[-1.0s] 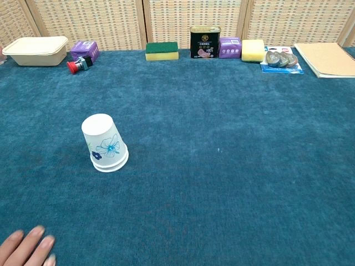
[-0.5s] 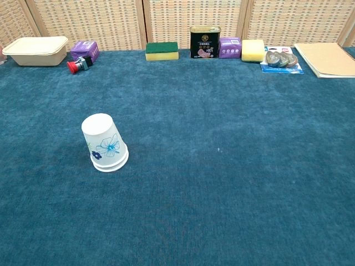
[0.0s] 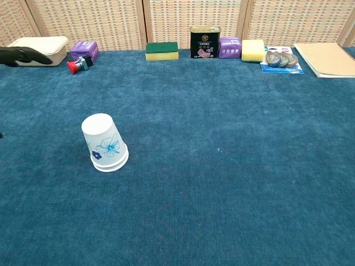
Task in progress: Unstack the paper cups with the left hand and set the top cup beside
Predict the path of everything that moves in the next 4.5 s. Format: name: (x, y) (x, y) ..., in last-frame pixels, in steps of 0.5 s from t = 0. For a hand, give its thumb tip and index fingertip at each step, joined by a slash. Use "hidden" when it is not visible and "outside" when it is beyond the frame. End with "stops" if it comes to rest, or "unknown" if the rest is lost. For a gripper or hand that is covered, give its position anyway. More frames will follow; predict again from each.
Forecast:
white paper cup with blue flowers: (104, 141) (104, 141) (104, 141) (104, 141) (103, 139) (92, 106) (56, 75) (54, 115) (63, 137) (68, 140)
left robot hand: (2, 136)/(52, 62) (57, 139)/(101, 79) (84, 141)/(114, 106) (93, 142)/(114, 119) (92, 139)/(110, 117) (77, 103)/(97, 80) (35, 70)/(58, 46) (38, 111)/(58, 91) (49, 133)/(68, 112) (54, 136)/(74, 111)

